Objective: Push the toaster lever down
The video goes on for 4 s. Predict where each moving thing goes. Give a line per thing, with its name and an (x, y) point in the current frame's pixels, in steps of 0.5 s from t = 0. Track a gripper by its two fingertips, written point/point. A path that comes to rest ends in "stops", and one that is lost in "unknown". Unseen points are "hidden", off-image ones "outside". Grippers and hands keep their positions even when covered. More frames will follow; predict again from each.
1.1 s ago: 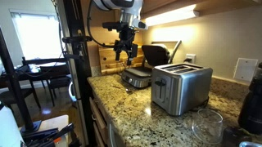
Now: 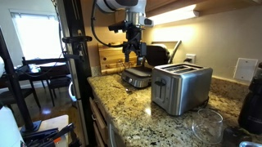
black toaster lever: (160, 83) (160, 83) (160, 83) (160, 84) (160, 87) (160, 91) (160, 95) stops
black robot gripper: (126, 62)/(138, 65) (141, 63)/(150, 65) (147, 67)/(151, 68) (155, 77)/(158, 78) (159, 85)/(162, 86) (159, 90)/(161, 91) (158, 92)/(160, 93) (154, 85)/(157, 86) (148, 71)/(151, 73)

